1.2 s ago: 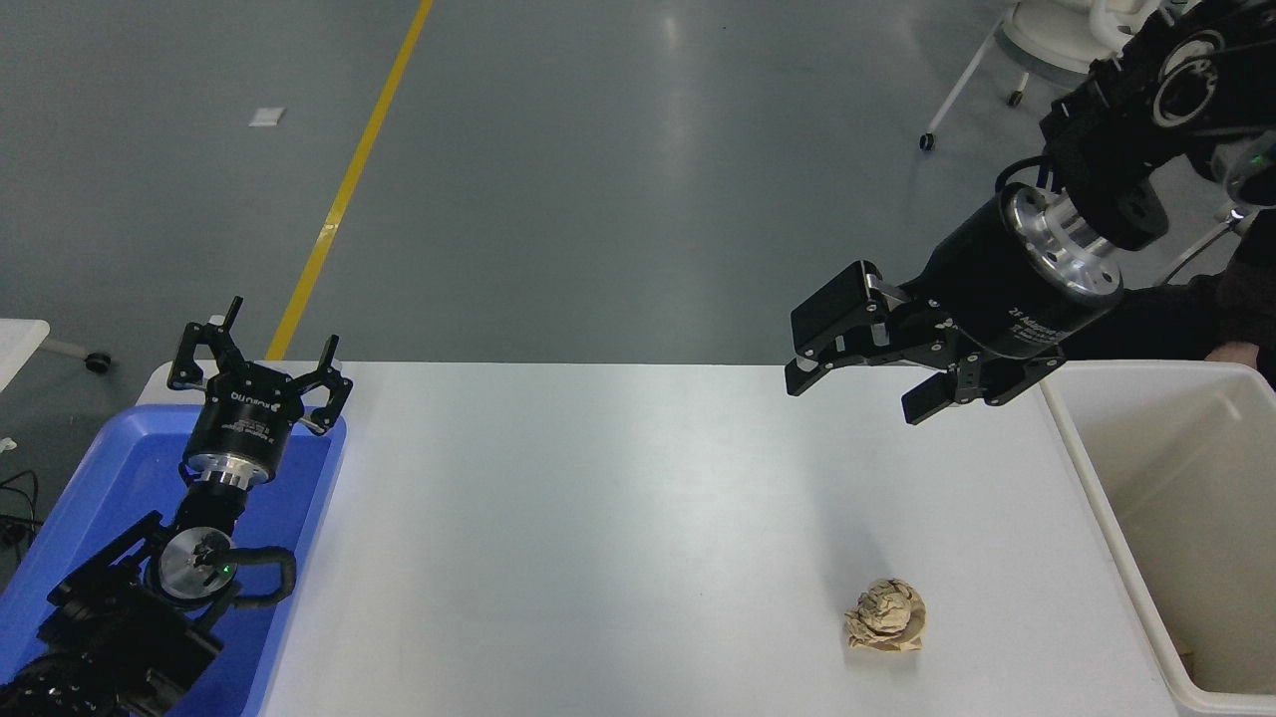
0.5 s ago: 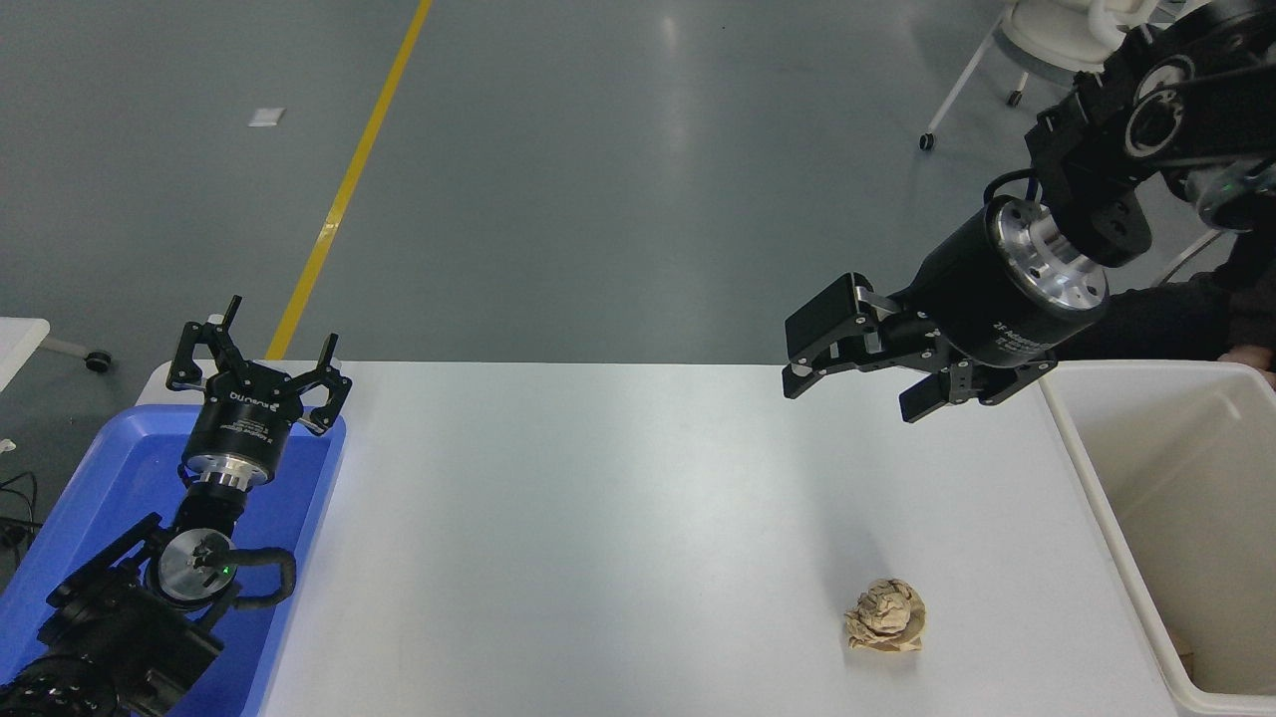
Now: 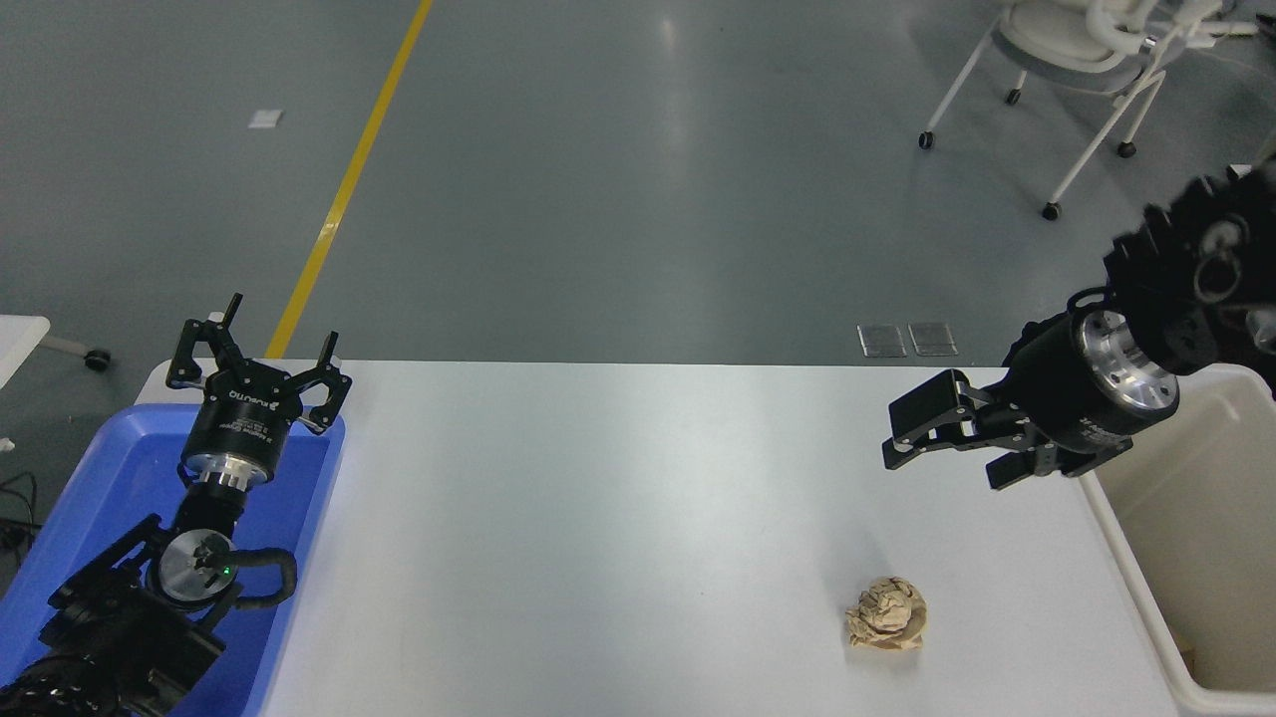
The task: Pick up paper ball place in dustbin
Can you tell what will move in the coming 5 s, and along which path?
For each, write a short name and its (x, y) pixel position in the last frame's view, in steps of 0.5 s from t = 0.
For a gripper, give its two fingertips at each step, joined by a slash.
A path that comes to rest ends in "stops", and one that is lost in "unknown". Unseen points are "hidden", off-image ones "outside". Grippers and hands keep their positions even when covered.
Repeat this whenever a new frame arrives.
crumpled brown paper ball: (887, 615) (887, 615) (887, 615) (886, 616) (879, 615) (870, 589) (949, 462) (1068, 395) (1208, 370) (1270, 456) (1241, 487)
robot's right gripper: (899, 464)/(995, 484) (932, 561)/(1016, 580) (876, 575)/(952, 591) (859, 599)/(933, 613) (877, 618)/(877, 618) (894, 572)/(894, 572) (960, 446)/(960, 446) (1044, 385)/(1044, 385) outside outside (1253, 497)/(1253, 497)

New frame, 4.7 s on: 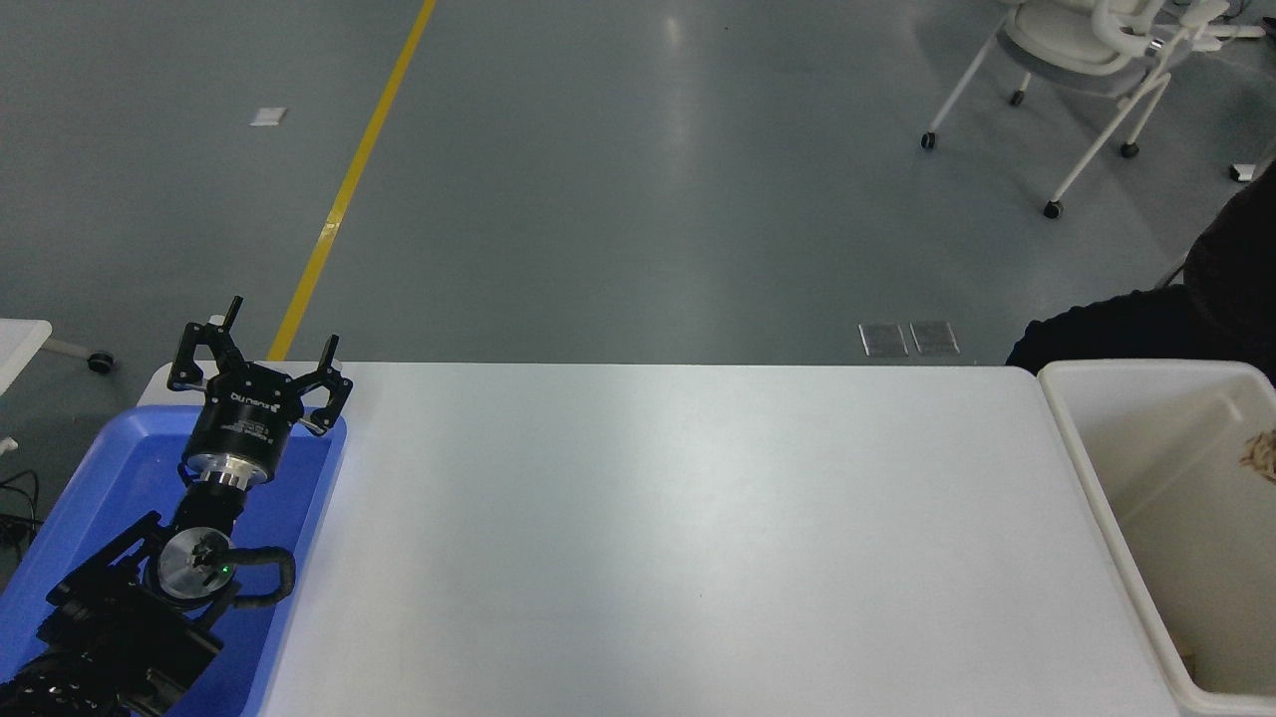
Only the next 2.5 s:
crumpled brown paper ball: (1270, 456) (1225, 505) hidden hidden hidden hidden
robot's right gripper: outside (1205, 488)/outside (1202, 480)/outside (1143, 412)/(1227, 444) (911, 389)/(994, 418) (766, 456)/(874, 460)

